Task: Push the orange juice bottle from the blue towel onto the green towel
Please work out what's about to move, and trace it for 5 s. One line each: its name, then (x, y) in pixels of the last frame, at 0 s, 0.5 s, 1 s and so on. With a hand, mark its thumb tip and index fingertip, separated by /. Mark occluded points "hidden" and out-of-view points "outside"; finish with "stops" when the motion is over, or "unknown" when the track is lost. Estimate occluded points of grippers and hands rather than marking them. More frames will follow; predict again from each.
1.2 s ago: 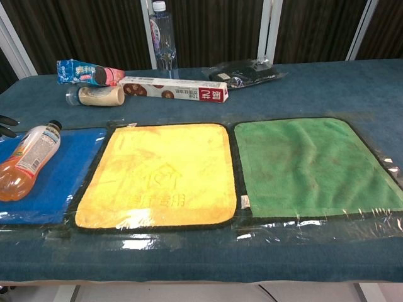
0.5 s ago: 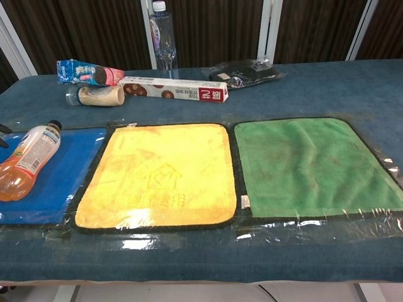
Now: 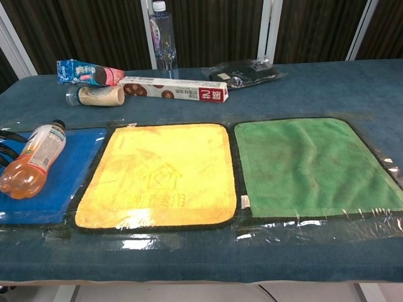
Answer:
orange juice bottle: (35, 160) (69, 153) (73, 153) (80, 159) (77, 163) (80, 164) (112, 166) (136, 169) (160, 170) (175, 171) (191, 171)
black five-fingered robot hand: (5, 134)/(28, 140) (30, 128)/(54, 132) (38, 116)/(61, 120) (53, 119)/(76, 124) (52, 129)/(75, 135) (50, 138)/(73, 145) (73, 139)/(97, 145) (93, 144)/(117, 148) (110, 150)/(135, 154) (127, 153)/(151, 158) (147, 149)/(168, 157)

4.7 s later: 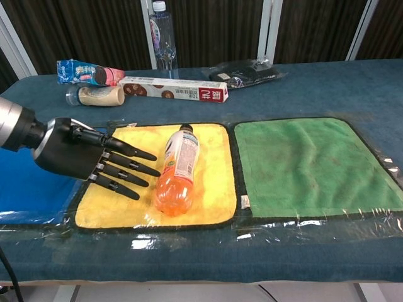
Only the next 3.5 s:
orange juice bottle: (178, 171) (200, 171) (220, 171) (236, 171) (258, 171) (284, 170) (309, 168) (314, 168)
black five-fingered robot hand: (133, 153)/(156, 159) (156, 147)/(175, 155) (178, 144)/(195, 154) (198, 145)/(212, 156) (222, 143)/(233, 156) (251, 146)/(259, 159) (280, 148)/(285, 161) (281, 138)/(286, 156)

